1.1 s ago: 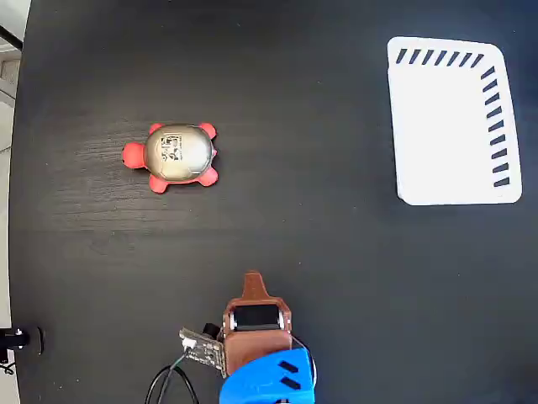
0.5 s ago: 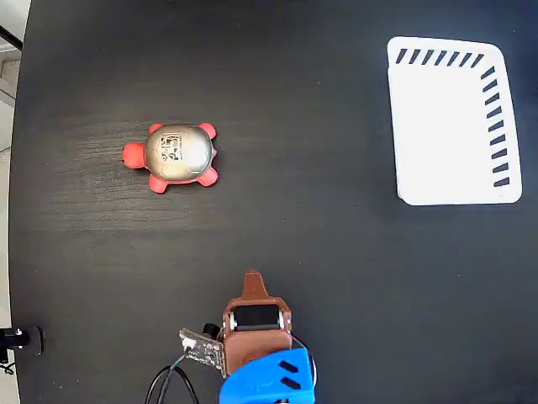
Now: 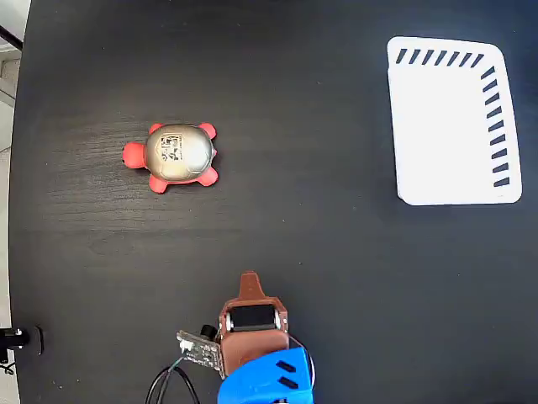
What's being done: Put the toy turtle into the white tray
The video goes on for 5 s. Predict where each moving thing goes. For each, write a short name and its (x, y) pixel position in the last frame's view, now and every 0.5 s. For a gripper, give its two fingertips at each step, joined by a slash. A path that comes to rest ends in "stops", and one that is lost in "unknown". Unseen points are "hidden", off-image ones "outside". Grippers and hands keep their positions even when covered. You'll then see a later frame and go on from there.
red toy turtle with gold shell: (173, 157) (173, 157) (173, 157) (173, 157) (173, 157) (173, 157) (174, 158) (180, 157) (192, 148) (308, 154) (416, 138)
brown gripper on blue arm: (249, 272)/(250, 277) (236, 248)/(238, 254) (218, 201)/(220, 211) (189, 153)/(195, 183) (174, 114)/(189, 181) (168, 103)/(185, 182) (170, 117)/(184, 186) (176, 126)/(188, 185) (187, 117)/(200, 179) (322, 119)/(312, 186) (439, 113)/(408, 165)

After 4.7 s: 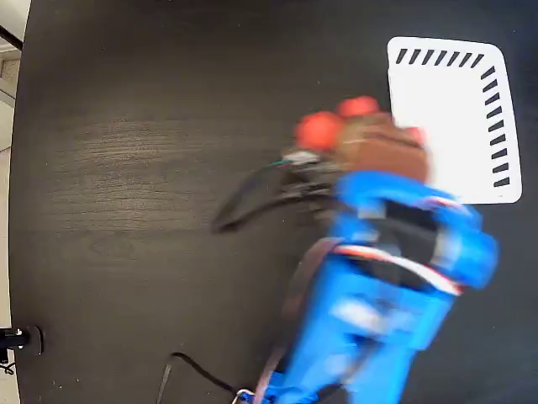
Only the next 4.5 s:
red toy turtle with gold shell: (365, 154) (442, 130) (449, 124) stops
brown gripper on blue arm: (384, 120)/(360, 185) (466, 109)/(432, 155) (472, 106)/(438, 149) (478, 103)/(439, 149) (485, 100)/(440, 150) (406, 97)/(384, 140) (258, 151)/(256, 173) (208, 207)/(210, 215) (230, 239)/(231, 246) (252, 271)/(253, 277)

